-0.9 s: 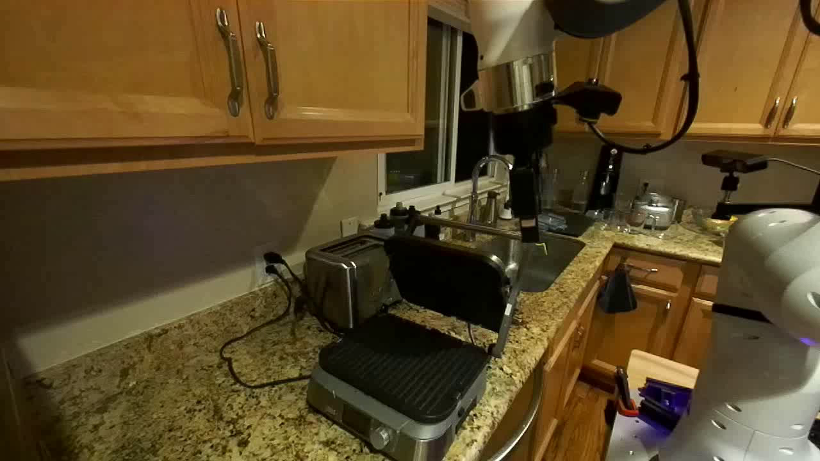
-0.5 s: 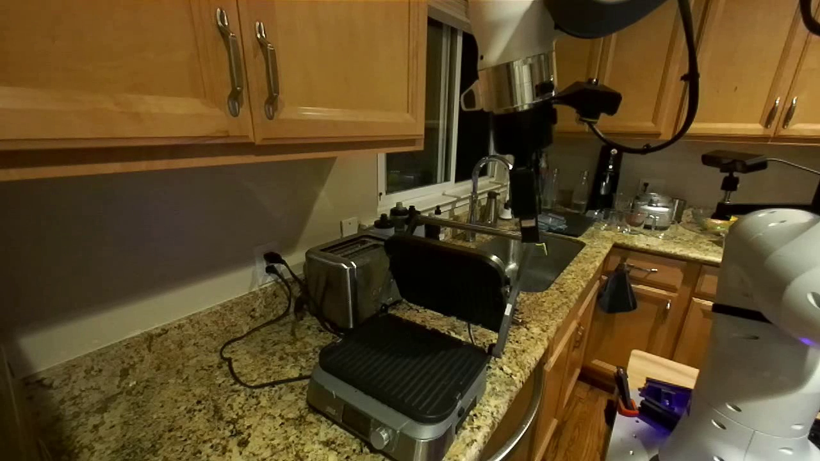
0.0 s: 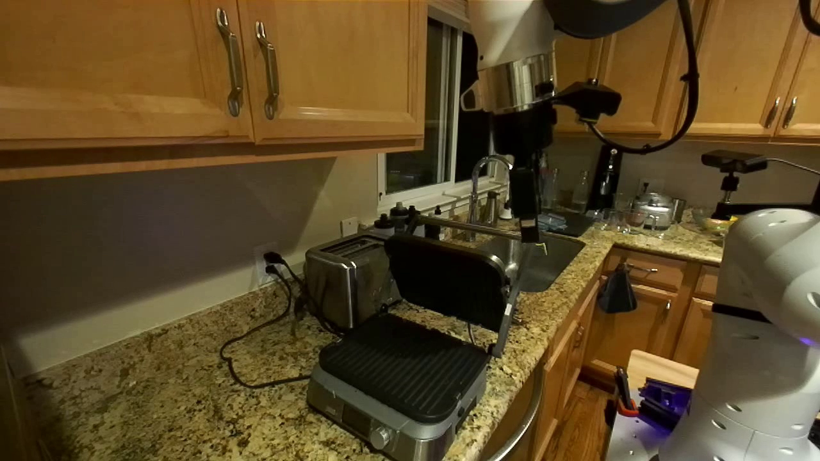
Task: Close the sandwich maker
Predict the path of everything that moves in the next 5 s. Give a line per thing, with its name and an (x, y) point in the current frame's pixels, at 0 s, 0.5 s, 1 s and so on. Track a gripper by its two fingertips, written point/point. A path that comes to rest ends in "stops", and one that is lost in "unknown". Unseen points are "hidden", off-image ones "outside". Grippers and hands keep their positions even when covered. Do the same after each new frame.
black robot gripper: (530, 242)/(519, 218) (508, 226)/(503, 208) (498, 225)/(496, 210) (490, 225)/(490, 212) (481, 225)/(485, 214) (475, 230)/(479, 221) (471, 238)/(475, 228) (469, 240)/(473, 230) stops

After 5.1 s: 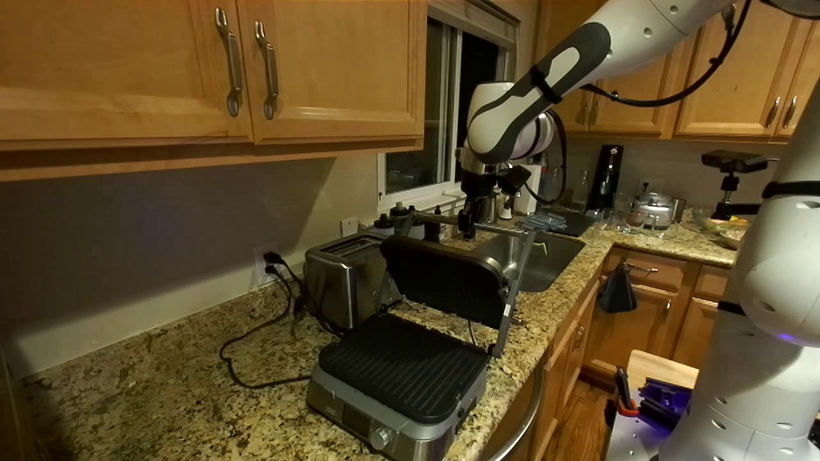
steel sandwich maker lid: (450, 275) (449, 275) (445, 275) (429, 284) (411, 309) (404, 325) (405, 335) (405, 347) stops
black robot gripper: (466, 238)/(468, 230) (466, 238)/(467, 230) (455, 236)/(457, 229) (420, 266)/(424, 255) (389, 283)/(395, 270) (373, 299)/(379, 285) (366, 315)/(372, 300) (349, 358)/(356, 341) (324, 379)/(333, 362) (328, 377)/(337, 360) (342, 353)/(347, 337)

